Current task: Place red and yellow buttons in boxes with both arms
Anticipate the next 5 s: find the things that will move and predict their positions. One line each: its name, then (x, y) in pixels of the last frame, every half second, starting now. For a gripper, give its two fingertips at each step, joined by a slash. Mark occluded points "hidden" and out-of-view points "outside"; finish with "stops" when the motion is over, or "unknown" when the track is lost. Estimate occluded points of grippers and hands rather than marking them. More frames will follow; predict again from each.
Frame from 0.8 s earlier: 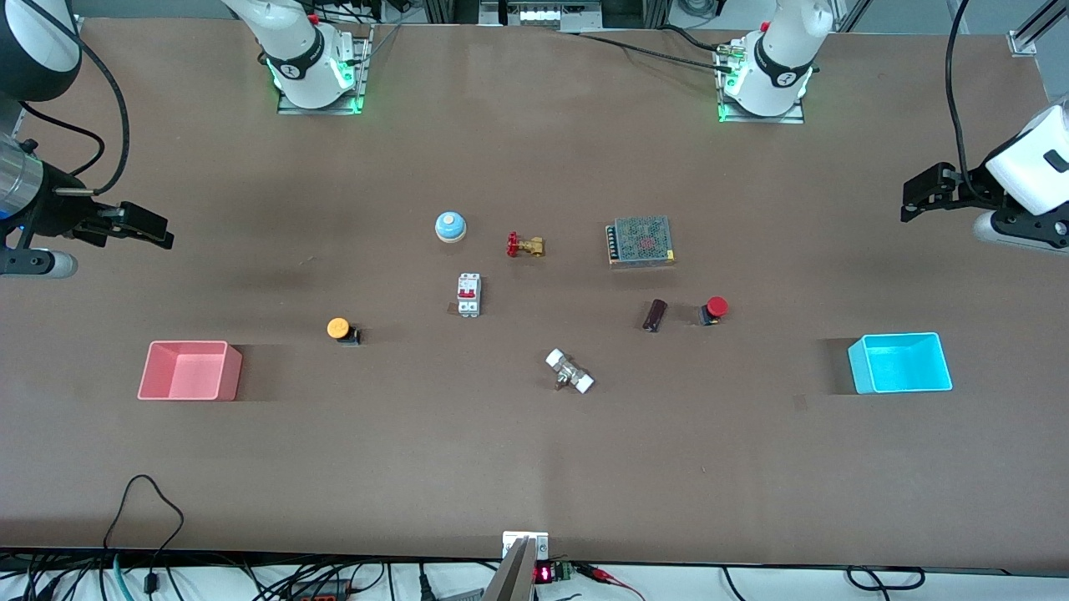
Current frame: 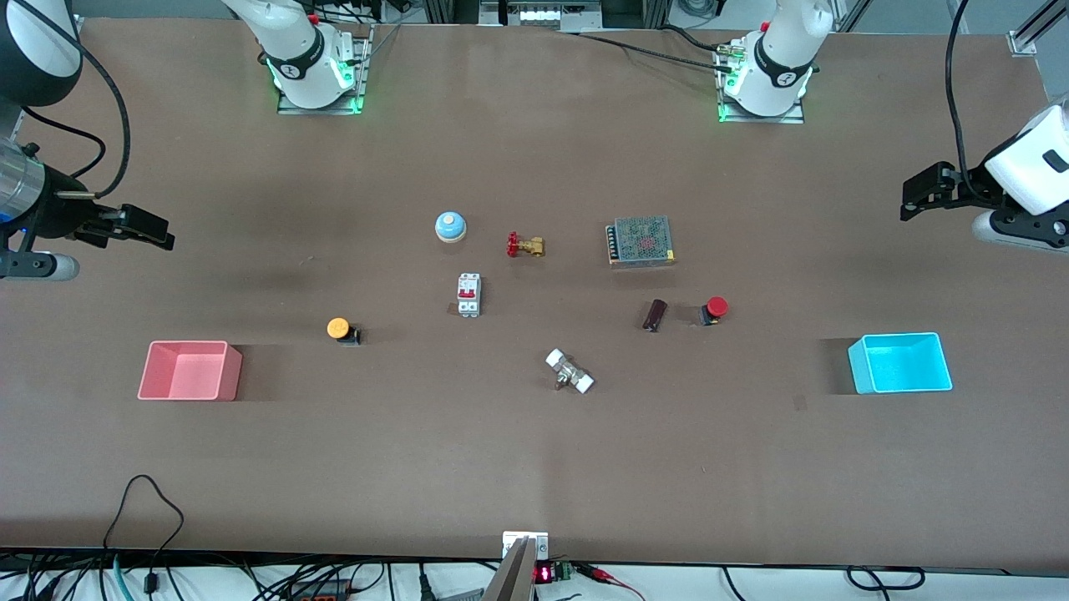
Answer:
yellow push button: (342, 331) (342, 331) (342, 331) (342, 331) (342, 331) (342, 331) (342, 331) (342, 331) (342, 331) (342, 331) (319, 330)
red push button: (713, 311) (713, 311) (713, 311) (713, 311) (713, 311) (713, 311) (713, 311) (713, 311) hidden hidden (918, 351)
robot's left gripper: (905, 215)/(974, 227) (904, 214)/(973, 226) (864, 225)/(926, 239) (765, 293)/(819, 301) (717, 310)/(765, 310) (695, 314)/(738, 313) (696, 316)/(720, 316) (710, 317)/(727, 316) (794, 314)/(814, 313) (898, 340)/(920, 341) (901, 364)/(920, 365)
robot's right gripper: (108, 242)/(168, 244) (156, 262)/(214, 260) (213, 289)/(265, 286) (267, 307)/(314, 306) (297, 320)/(342, 318) (311, 328)/(354, 326) (317, 331)/(360, 328) (318, 332)/(362, 327) (321, 332)/(365, 327) (327, 335)/(361, 331) (335, 337)/(352, 335)

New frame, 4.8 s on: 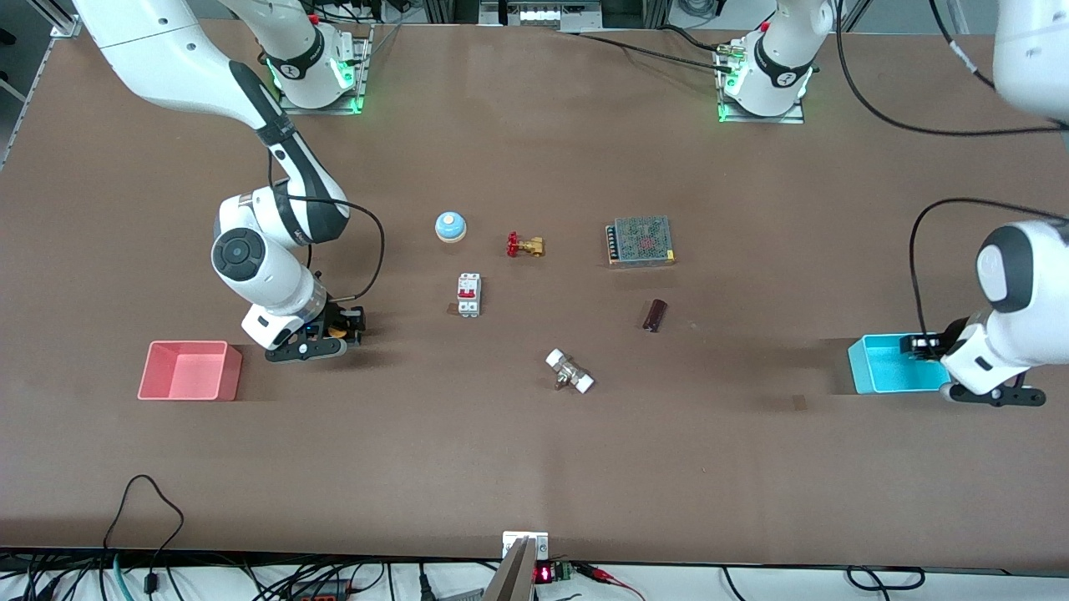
yellow push button: (342, 331) (293, 328) (243, 326) (186, 335) (189, 357) (188, 365) stops
red push button: (922, 349) (913, 354) (904, 359) stops
robot's left gripper: (910, 350)/(932, 351) (899, 367)/(918, 368) (887, 366)/(905, 367) (883, 366)/(901, 367) (872, 365)/(912, 368) (900, 348)/(950, 351) (920, 302)/(979, 310) (899, 258)/(964, 271) (898, 204)/(966, 210) (892, 203)/(958, 210) (905, 197)/(973, 204)
robot's right gripper: (334, 337)/(354, 334) (331, 339)/(348, 336) (243, 332)/(263, 329) (172, 336)/(191, 336) (180, 360)/(198, 359) (182, 369)/(200, 368) (179, 372)/(197, 371) (165, 374)/(204, 371) (142, 358)/(193, 353) (115, 303)/(173, 302) (92, 225)/(158, 224)

